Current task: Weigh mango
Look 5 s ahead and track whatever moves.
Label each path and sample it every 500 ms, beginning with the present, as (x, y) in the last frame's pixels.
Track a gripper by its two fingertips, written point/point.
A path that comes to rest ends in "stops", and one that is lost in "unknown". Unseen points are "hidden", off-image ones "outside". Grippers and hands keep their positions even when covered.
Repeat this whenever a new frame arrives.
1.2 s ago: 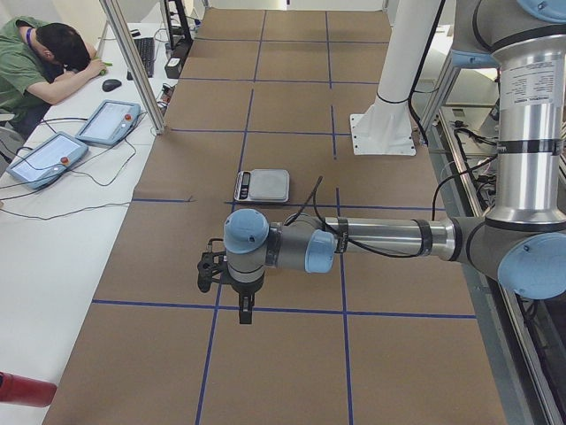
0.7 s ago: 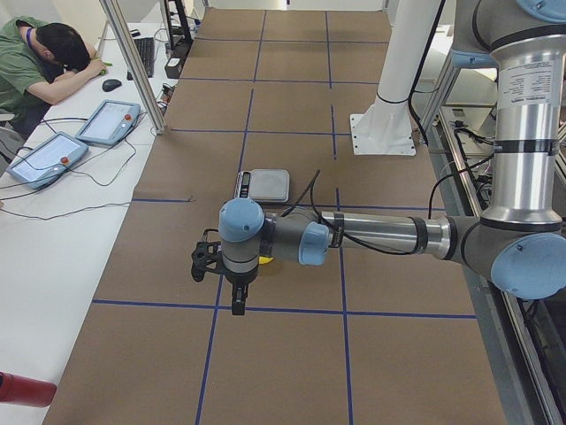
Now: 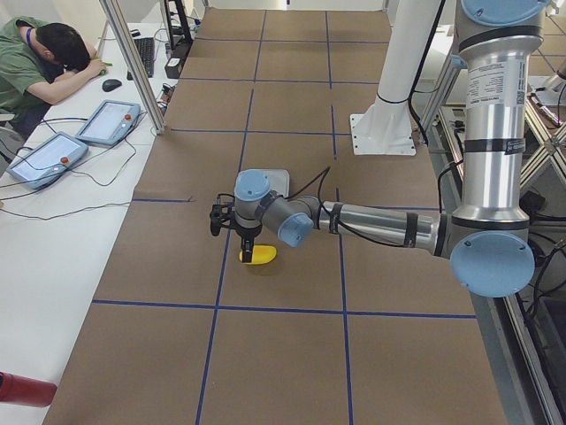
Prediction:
yellow mango: (257, 255) (257, 255) (257, 255) (258, 247) (260, 232) (262, 216) (261, 193) (262, 179) stops
black robot gripper: (247, 262)/(249, 244) (252, 266)/(254, 248) (258, 269)/(260, 252) (262, 262)/(263, 246) (264, 244)/(265, 230) (265, 227)/(266, 214) (264, 203)/(265, 191) (265, 188)/(266, 177) (262, 193)/(263, 182) (243, 209)/(246, 196) (224, 226)/(229, 211)

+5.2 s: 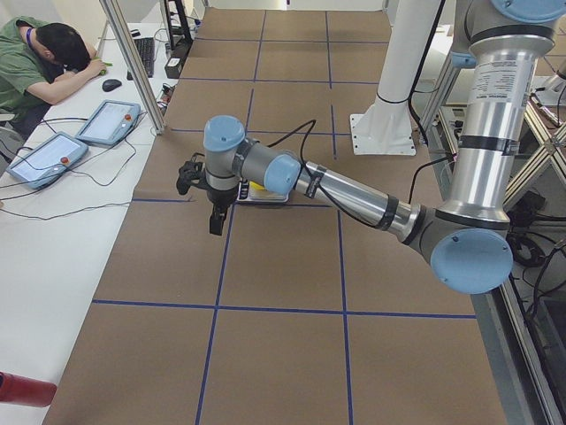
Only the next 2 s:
black robot gripper: (215, 234)/(220, 218) (227, 269)/(232, 251) (240, 304)/(243, 284) (253, 340)/(254, 318) (258, 336)/(257, 314)

